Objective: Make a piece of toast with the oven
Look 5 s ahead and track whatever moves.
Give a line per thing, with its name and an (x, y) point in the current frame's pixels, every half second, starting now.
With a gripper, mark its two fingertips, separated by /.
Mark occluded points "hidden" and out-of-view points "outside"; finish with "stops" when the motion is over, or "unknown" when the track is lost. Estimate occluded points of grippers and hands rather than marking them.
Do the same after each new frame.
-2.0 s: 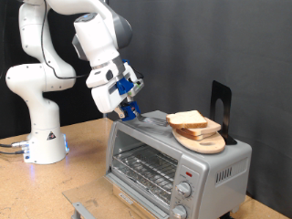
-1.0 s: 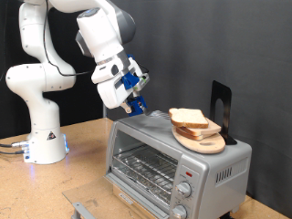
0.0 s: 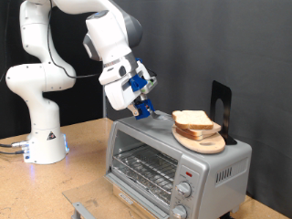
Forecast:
slice of white bread: (193, 120) (197, 121) (197, 121) (198, 120) (198, 120) (198, 120) (199, 120) (201, 121) (202, 122) (204, 123) (206, 124)
metal spatula with blue grip block: (150, 111) (152, 114) (154, 112) (155, 110) (156, 110) (156, 109) (157, 109) (159, 112) (162, 115) (165, 117) (167, 118)
gripper: (138, 114)/(145, 106) (141, 116)/(148, 109) (143, 116)/(149, 108) (144, 112)/(150, 105) (143, 112)/(149, 105) (143, 111)/(149, 104) (144, 110)/(150, 103) (146, 114)/(152, 108) (150, 117)/(155, 111) (153, 120)/(158, 113) (155, 121)/(161, 114)

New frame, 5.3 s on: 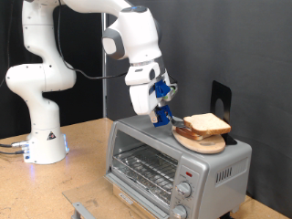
slice of white bread: (207, 124) (209, 123) (211, 122) (207, 120) (193, 114) (180, 104) (172, 98) (159, 93) (135, 98) (126, 108) (113, 137)
metal spatula with blue grip block: (168, 118) (172, 117) (176, 117) (174, 114) (162, 107) (150, 97) (142, 92) (128, 89) (102, 93) (93, 103) (80, 129)
gripper: (156, 121)/(162, 114) (160, 120)/(166, 114) (164, 120)/(170, 113) (166, 117)/(171, 110) (152, 109)/(156, 101) (139, 99)/(144, 91) (134, 95)/(139, 88) (118, 92)/(123, 84) (88, 96)/(95, 88) (83, 102)/(90, 94) (65, 131)/(75, 124)

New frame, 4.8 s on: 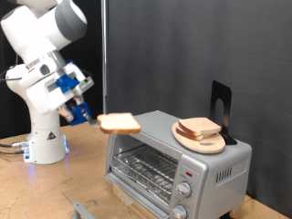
slice of white bread: (119, 123) (105, 157) (104, 171) (117, 169) (132, 166) (140, 167) (142, 167) (145, 165) (147, 164) (149, 163) (152, 163)
metal spatula with blue grip block: (86, 116) (71, 148) (71, 160) (83, 161) (99, 160) (107, 161) (106, 161) (107, 158) (108, 156) (109, 155) (111, 155)
gripper: (73, 119)/(82, 112) (58, 149)/(69, 141) (58, 164)/(68, 155) (70, 163)/(77, 154) (89, 163)/(93, 154) (100, 162)/(103, 154) (94, 164)/(97, 156) (87, 166)/(91, 158) (94, 162)/(98, 153) (101, 157)/(104, 149) (103, 157)/(106, 149)

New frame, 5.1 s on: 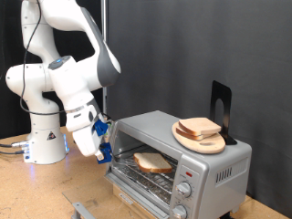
metal spatula with blue grip block: (111, 155) (100, 154) (91, 150) (88, 139) (85, 119) (102, 112) (119, 105) (131, 103) (138, 106) (144, 110) (148, 114)
gripper: (102, 157)/(104, 149) (90, 156)/(93, 148) (82, 153)/(86, 144) (74, 150)/(79, 141) (73, 126)/(77, 116) (81, 118)/(84, 108) (108, 112)/(109, 103) (123, 108)/(124, 100) (130, 112)/(131, 104) (136, 117)/(137, 110) (139, 121)/(140, 109)

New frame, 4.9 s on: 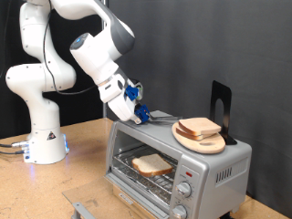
gripper: (139, 121)/(140, 110) (141, 118)/(141, 104) (139, 106)/(138, 92) (135, 99)/(134, 84) (121, 99)/(130, 78) (112, 106)/(123, 85) (101, 113)/(113, 91) (87, 121)/(101, 98) (67, 144)/(84, 120) (62, 151)/(78, 126) (45, 173)/(63, 147)

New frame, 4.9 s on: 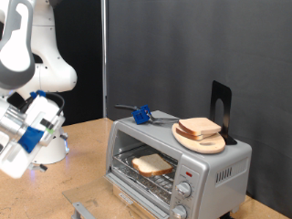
glass toaster oven door: (111, 204) (111, 204) (111, 204) (111, 204) (111, 201) (113, 194) (121, 181) (130, 172) (140, 168) stops
gripper: (47, 167)/(65, 141) (40, 197)/(60, 170) (51, 208)/(68, 182) (68, 205)/(83, 180) (73, 190)/(85, 165) (75, 175)/(86, 149) (88, 153)/(96, 126) (102, 139)/(110, 114) (103, 143)/(113, 119) (94, 144)/(105, 120) (90, 141)/(100, 116)

